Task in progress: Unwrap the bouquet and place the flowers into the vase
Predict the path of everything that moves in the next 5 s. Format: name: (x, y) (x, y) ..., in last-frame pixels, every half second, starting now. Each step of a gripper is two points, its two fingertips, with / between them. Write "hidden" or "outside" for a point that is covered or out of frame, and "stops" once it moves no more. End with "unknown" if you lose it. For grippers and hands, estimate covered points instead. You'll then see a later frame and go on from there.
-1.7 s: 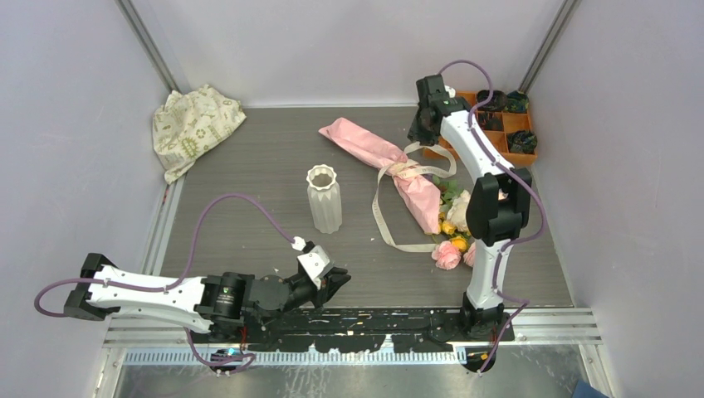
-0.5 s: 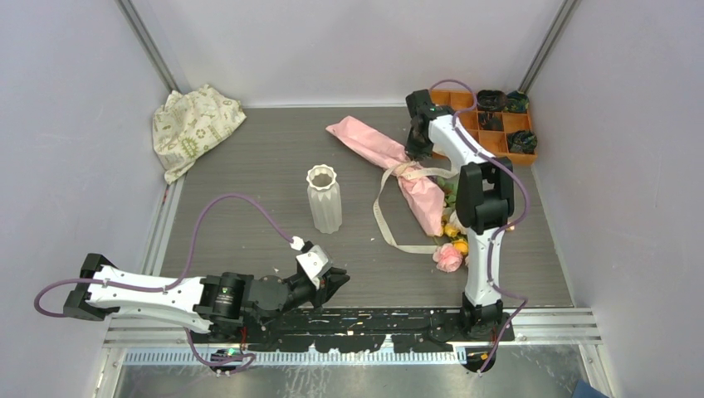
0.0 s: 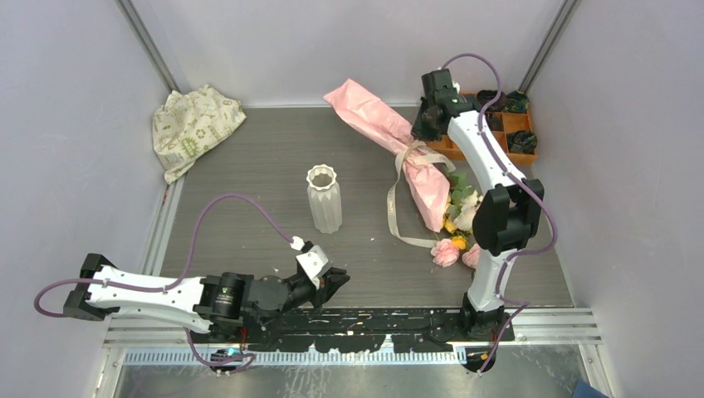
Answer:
pink and purple wrapping paper: (396, 146) (375, 160) (359, 171) (359, 171) (359, 171) (359, 171) (359, 171) (359, 171) (350, 179) (342, 186) (342, 187)
cream ribbon: (414, 181) (401, 182) (390, 183) (388, 185) (388, 185) (388, 185) (387, 185) (386, 186) (377, 181) (379, 159) (420, 135)
bunch of pink and yellow flowers: (450, 209) (441, 208) (433, 207) stops
robot's right gripper: (416, 138)/(417, 138) (398, 134)/(399, 134) (393, 150)/(401, 153) (378, 169)/(387, 171) (375, 161)/(384, 164) (373, 158)/(382, 161) (371, 162)/(378, 165) (364, 165)/(366, 166) (362, 142)/(362, 142) (377, 87)/(377, 87) (457, 37)/(457, 37)

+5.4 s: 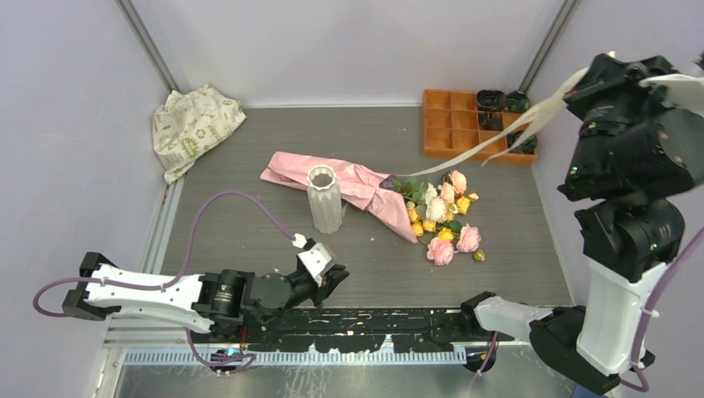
pink and purple wrapping paper: (342, 187) (342, 187) (342, 187) (342, 187) (340, 180) (337, 172) (335, 163) (347, 149) (356, 147) stops
cream ribbon: (509, 132) (473, 170) (432, 171) (424, 171) (424, 172) (425, 173) (426, 174) (433, 176) (438, 178) stops
robot's left gripper: (345, 266)/(348, 271) (343, 260)/(347, 264) (332, 252)/(336, 256) (322, 245)/(326, 248) (304, 240)/(308, 242) (291, 239)/(295, 241) (287, 238)/(291, 241) (284, 238)/(288, 240) (281, 236)/(286, 238) (269, 215)/(280, 219) (243, 192)/(260, 196)
robot's right gripper: (594, 52)/(594, 53) (466, 36)/(466, 36) (394, 92)/(408, 100) (357, 173)/(373, 180) (359, 193)/(375, 201) (356, 193)/(366, 199) (352, 144)/(352, 144) (390, 116)/(390, 117) (396, 129)/(407, 140) (370, 134)/(382, 144) (364, 142)/(375, 153)

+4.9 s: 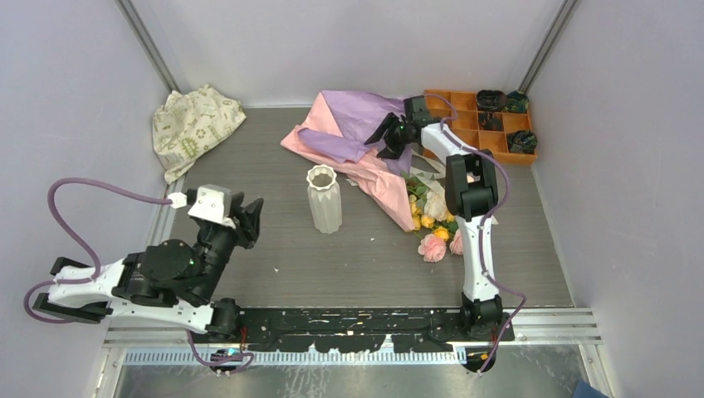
robot's left gripper: (245, 193)/(263, 197) (233, 189)/(251, 193) (242, 185)/(262, 191) (231, 184)/(250, 188) (233, 184)/(251, 187) (235, 186)/(254, 190) (234, 178)/(256, 181) (248, 101)/(268, 100) (271, 138)/(281, 137) (295, 137)/(302, 135) (298, 141)/(305, 139)
robot's right gripper: (365, 144)/(376, 155) (366, 146)/(379, 156) (372, 154)/(373, 155) (355, 141)/(355, 141) (346, 140)/(357, 147) (380, 142)/(395, 152) (371, 161)/(384, 172) (367, 168)/(367, 168) (356, 157)/(356, 157) (342, 153)/(353, 160) (337, 160)/(347, 169)

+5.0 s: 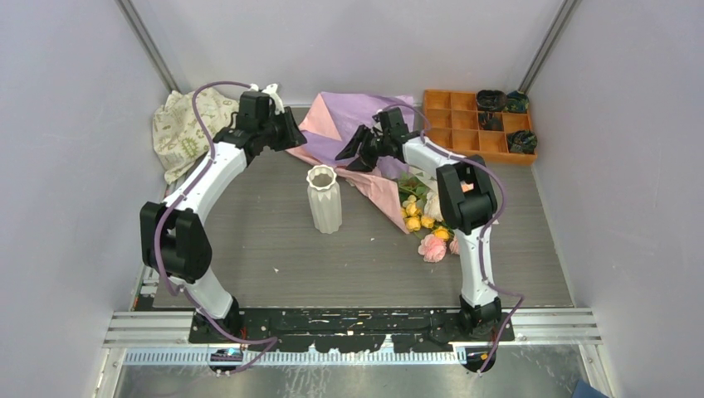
pink and purple wrapping paper: (355, 147) (355, 147) (353, 148) (349, 148) (348, 152) (345, 156) (343, 159) (340, 168) stops
robot's left gripper: (298, 140)/(305, 139) (297, 143)/(303, 142) (296, 137)/(305, 135) (305, 122)/(313, 120) (315, 143)/(321, 141) (313, 169)/(318, 168) (307, 173)/(312, 172) (292, 172)/(297, 172) (290, 177)/(295, 176) (299, 183)/(304, 181) (311, 141)/(316, 138)
robot's right gripper: (337, 159)/(346, 168) (334, 154)/(335, 154) (329, 162)/(329, 162) (318, 160)/(318, 160) (312, 173)/(312, 173) (317, 151)/(325, 156) (369, 150)/(374, 154) (343, 217)/(349, 218) (348, 224)/(355, 226) stops

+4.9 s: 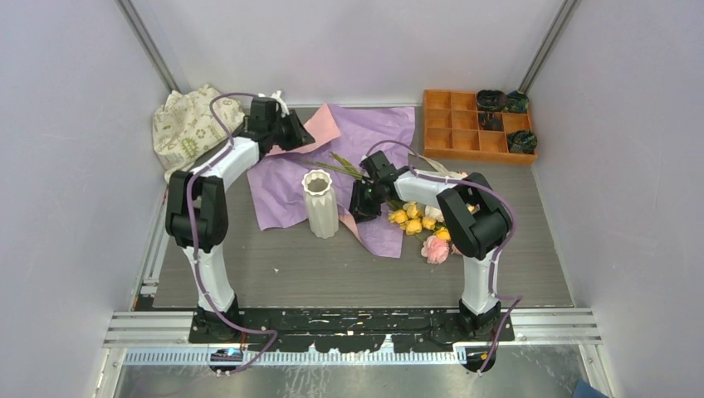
pink and purple wrapping paper: (338, 171) (338, 172) (333, 170) (326, 165) (318, 160) stops
cream ribbon: (442, 174) (442, 174) (441, 173) (440, 171) (438, 169) (438, 169) (438, 169) (438, 169) (446, 170) (455, 171) (458, 171)
bunch of pink and yellow flowers: (422, 206) (422, 206) (422, 206) (422, 206) (422, 206) (425, 203) (427, 201) (430, 198) (432, 197) (434, 196) (437, 194)
robot's left gripper: (308, 142)/(313, 140) (321, 159)/(326, 157) (305, 150)/(311, 148) (255, 144)/(260, 141) (261, 169)/(266, 166) (252, 140)/(260, 136) (255, 149)/(267, 146) (256, 154)/(268, 151) (261, 156)/(274, 155) (257, 162)/(271, 161) (254, 162)/(268, 160)
robot's right gripper: (347, 220)/(353, 222) (344, 218)/(350, 220) (344, 218)/(352, 219) (349, 218)/(358, 220) (360, 214)/(372, 215) (399, 194)/(416, 196) (410, 204)/(430, 206) (427, 195)/(446, 199) (387, 171)/(407, 176) (368, 168)/(384, 177) (374, 170)/(391, 180)

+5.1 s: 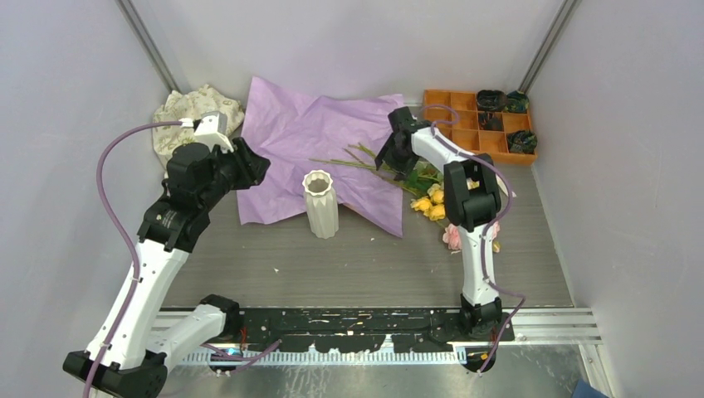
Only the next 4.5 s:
cream ribbon: (459, 170) (461, 169) (461, 169) (461, 169) (461, 169) (464, 169) (463, 175) (461, 180) stops
bunch of pink and yellow flowers: (438, 194) (441, 194) (442, 196) (442, 196) (442, 196) (444, 195) (443, 208) (442, 222) (441, 234) (441, 234)
robot's right gripper: (380, 170)/(396, 179) (386, 175)/(391, 178) (391, 171)/(409, 183) (383, 178)/(411, 192) (384, 169)/(412, 180) (395, 173)/(422, 176) (390, 192)/(418, 196) (392, 220)/(420, 222) (379, 179)/(404, 191) (388, 190)/(399, 196)

